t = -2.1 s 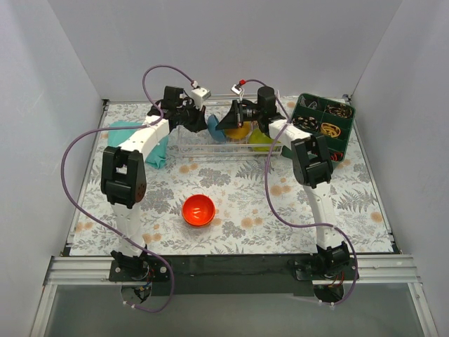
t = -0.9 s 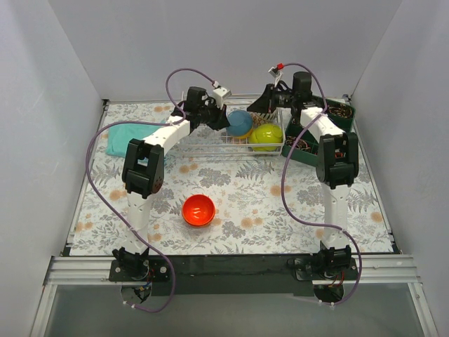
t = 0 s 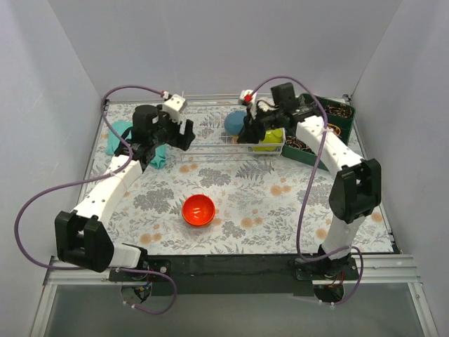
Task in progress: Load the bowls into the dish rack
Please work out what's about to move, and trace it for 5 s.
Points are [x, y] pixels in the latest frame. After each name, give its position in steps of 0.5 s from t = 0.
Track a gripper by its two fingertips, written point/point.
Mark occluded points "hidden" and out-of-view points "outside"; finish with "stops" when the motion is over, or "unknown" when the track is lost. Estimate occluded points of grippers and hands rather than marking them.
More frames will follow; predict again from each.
red-orange bowl: [199, 210] [199, 210] [199, 210] [199, 210] [199, 209] [199, 208] [199, 208] [198, 208] [195, 205] [185, 173] [217, 110]
robot's left gripper: [176, 126]/[194, 135] [146, 151]/[168, 156] [134, 155]/[157, 158] [130, 159]/[152, 160] [129, 158]/[151, 159] [133, 157]/[153, 157] [134, 156]/[155, 157] [134, 157]/[154, 158] [134, 157]/[154, 158] [135, 137]/[154, 139] [182, 112]/[184, 113]
robot's right gripper: [236, 141]/[237, 137] [219, 207]/[215, 199] [214, 221]/[209, 215] [212, 220]/[210, 219] [210, 220]/[210, 220] [199, 207]/[199, 207] [209, 218]/[204, 210] [206, 221]/[201, 214] [202, 219]/[202, 219] [189, 179]/[189, 179] [216, 112]/[216, 112]

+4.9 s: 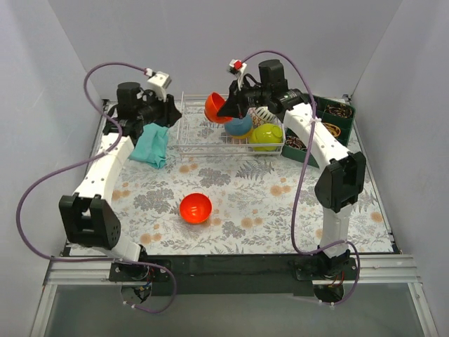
red-orange bowl: [217, 108] [214, 123] [206, 128] [201, 131] [207, 133] [216, 136] [219, 137] [219, 138] [219, 138] [220, 138] [226, 139]
robot's left gripper: [173, 111]/[180, 114] [192, 113]/[193, 114] [203, 122]/[204, 122] [192, 129]/[193, 130] [191, 130]/[192, 131] [194, 128]/[196, 129] [195, 126]/[199, 129] [192, 120]/[199, 124] [201, 124]/[204, 126] [206, 127]/[209, 129] [213, 129]/[216, 130]
robot's right gripper: [216, 114]/[216, 114] [215, 122]/[215, 122] [207, 122]/[207, 122] [202, 125]/[202, 125] [212, 125]/[212, 125] [225, 131]/[226, 132] [233, 133]/[237, 134] [250, 125]/[250, 125] [246, 133]/[246, 133] stops

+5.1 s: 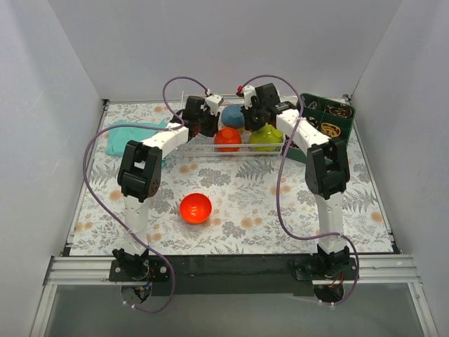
red-orange bowl: [195, 209] [195, 209] [195, 209] [195, 209] [195, 208] [194, 206] [193, 203] [193, 202] [202, 167] [214, 120] [217, 112]
robot's left gripper: [216, 130]/[218, 131] [215, 132]/[220, 135] [176, 97]/[199, 107] [128, 153]/[154, 156] [121, 160]/[148, 161] [124, 160]/[151, 162] [126, 161]/[153, 162] [128, 163]/[154, 164] [129, 163]/[155, 165] [152, 120]/[168, 125] [185, 116]/[187, 116]
robot's right gripper: [246, 128]/[246, 128] [249, 124]/[249, 124] [243, 130]/[249, 124] [207, 213]/[205, 203] [203, 236]/[198, 228] [201, 230]/[196, 222] [198, 224]/[194, 216] [197, 219]/[193, 211] [195, 211]/[195, 211] [204, 123]/[204, 123] [220, 117]/[220, 117]

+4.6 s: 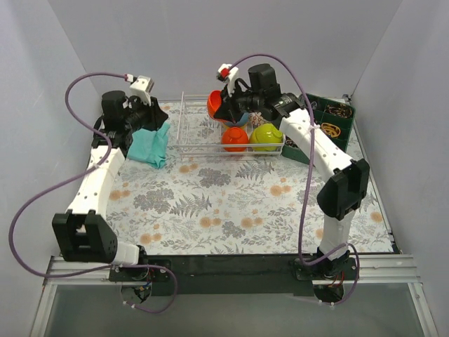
red-orange bowl: [217, 106] [216, 115] [215, 123] [214, 132] [213, 132] [217, 131] [221, 134] [223, 136] [224, 136] [226, 135] [232, 133]
robot's left gripper: [163, 114]/[167, 115] [196, 119]/[197, 120] [199, 120]/[200, 121] [205, 131]/[206, 131] [202, 133]/[203, 134] [203, 134]/[204, 134] [207, 137]/[208, 137] [215, 125]/[216, 126] [213, 124]/[214, 124] [216, 132]/[217, 132] [227, 127]/[228, 128]
robot's right gripper: [213, 116]/[213, 116] [222, 119]/[222, 119] [218, 119]/[218, 119] [216, 127]/[216, 127] [215, 128]/[215, 128] [219, 131]/[219, 132] [232, 128]/[235, 130] [244, 125]/[249, 125] [247, 123]/[253, 122] [251, 128]/[257, 127] [254, 129]/[261, 128]

